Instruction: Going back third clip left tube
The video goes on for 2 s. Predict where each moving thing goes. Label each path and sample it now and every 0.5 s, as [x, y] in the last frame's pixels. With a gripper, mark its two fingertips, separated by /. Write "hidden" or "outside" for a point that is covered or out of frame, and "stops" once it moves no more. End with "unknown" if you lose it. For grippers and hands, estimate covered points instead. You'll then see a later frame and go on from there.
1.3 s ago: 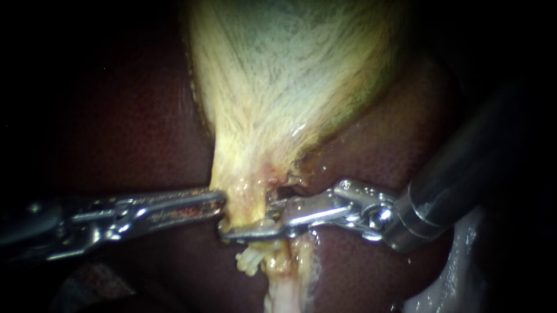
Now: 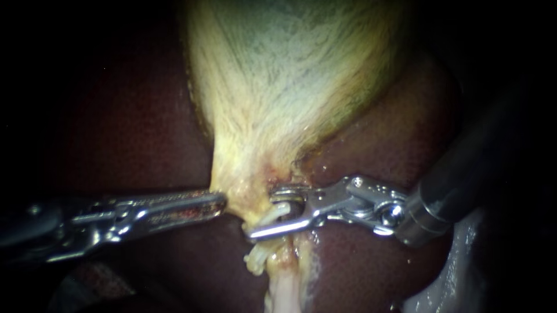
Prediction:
white surgical clip: [266, 220] [256, 224] [254, 224] [254, 223] [263, 220]
left gripper: [226, 198]/[224, 209] [226, 198]/[223, 208] [225, 196]/[222, 208] [226, 196]/[223, 208] [239, 193]/[236, 205]
right gripper: [249, 237]/[245, 206] [231, 262]/[243, 220] [266, 255]/[267, 212] [318, 234]/[312, 187] [342, 223]/[335, 173]

